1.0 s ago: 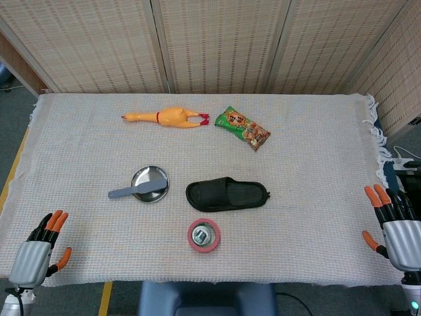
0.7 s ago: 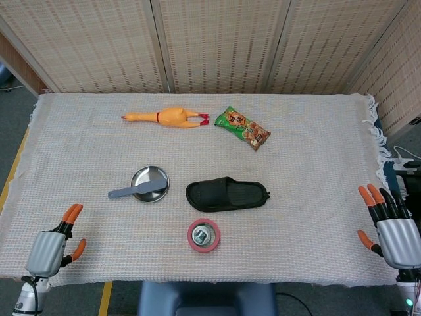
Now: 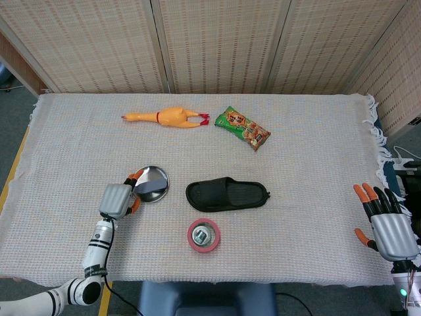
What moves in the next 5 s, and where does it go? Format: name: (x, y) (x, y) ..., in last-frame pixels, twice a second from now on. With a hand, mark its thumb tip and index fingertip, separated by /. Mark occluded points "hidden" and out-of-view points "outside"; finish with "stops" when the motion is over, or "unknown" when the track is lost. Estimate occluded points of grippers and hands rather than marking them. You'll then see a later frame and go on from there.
gray shoe brush: (138, 189) (138, 189) (137, 194) (134, 190) (144, 186) (159, 185) (179, 189) (189, 189) (180, 187) (185, 190) (174, 188)
black slipper: (227, 195) (227, 195) (227, 195) (227, 195) (227, 195) (226, 195) (222, 194) (219, 193) stops
left robot hand: (138, 199)/(142, 171) (151, 197)/(156, 175) (153, 197)/(156, 179) (150, 195)/(153, 178) (160, 193)/(164, 175) (176, 192)/(182, 173) (195, 197)/(202, 180) (206, 197)/(212, 181) (197, 195)/(202, 178) (202, 197)/(208, 181) (191, 195)/(197, 180)
right robot hand: (357, 230)/(356, 186) (359, 231)/(358, 186) (359, 232)/(359, 187) (351, 230)/(346, 186) (314, 214)/(297, 184) (284, 207)/(265, 186) (279, 207)/(262, 190) (275, 207)/(259, 192) stops

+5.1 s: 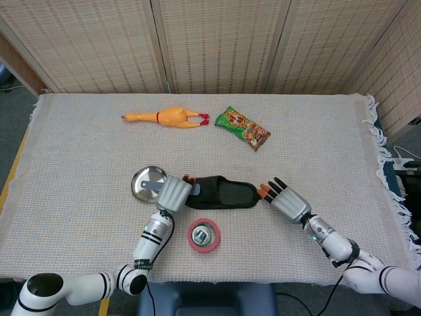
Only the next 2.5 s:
gray shoe brush: (171, 187) (132, 179) (122, 183) (129, 186) (130, 194) (130, 194)
left robot hand: (188, 195)/(194, 179) (152, 188)/(158, 172) (143, 192)/(147, 177) (151, 193)/(157, 173) (152, 196)/(163, 171) (149, 203)/(163, 174)
right robot hand: (276, 207)/(258, 191) (298, 200)/(278, 174) (325, 188)/(307, 155) (324, 190)/(306, 157) (330, 189)/(314, 156) (340, 192)/(328, 156)

